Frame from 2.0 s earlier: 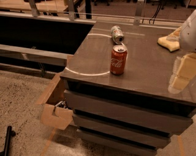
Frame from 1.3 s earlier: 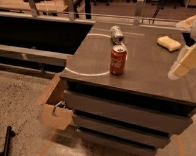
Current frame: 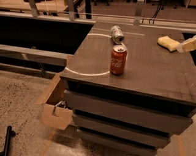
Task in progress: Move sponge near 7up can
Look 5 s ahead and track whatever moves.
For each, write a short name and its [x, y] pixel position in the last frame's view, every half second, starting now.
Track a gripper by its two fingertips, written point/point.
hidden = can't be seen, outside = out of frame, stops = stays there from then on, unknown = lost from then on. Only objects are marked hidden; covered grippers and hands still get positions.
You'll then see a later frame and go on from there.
robot gripper: [178, 49]/[195, 13] [180, 51]/[195, 20] [183, 51]/[195, 25] [186, 51]/[195, 28] [185, 52]/[195, 31] [183, 54]/[195, 33] [178, 58]/[195, 37] [171, 56]/[188, 37] [168, 51]/[182, 37] [166, 51]/[178, 37] [163, 51]/[174, 39]

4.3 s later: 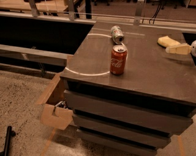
yellow sponge: [169, 44] [169, 44] [169, 44] [167, 43] [162, 42] [154, 41] [144, 42] [136, 44] [132, 44] [131, 43] [130, 45]
robot gripper: [167, 50]/[179, 37] [164, 51]/[175, 38] [161, 51]/[171, 39] [162, 49]/[169, 42] [159, 47]/[164, 41] [152, 46]/[157, 39] [142, 47]/[147, 40] [136, 49]/[140, 42] [132, 48]/[136, 41] [131, 48]/[135, 41] [129, 50]/[135, 40]

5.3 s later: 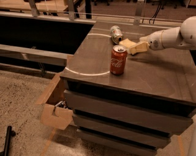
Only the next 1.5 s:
robot gripper: [128, 51]/[135, 39] [138, 48]/[144, 36] [147, 44]/[153, 34] [154, 42]/[159, 32]

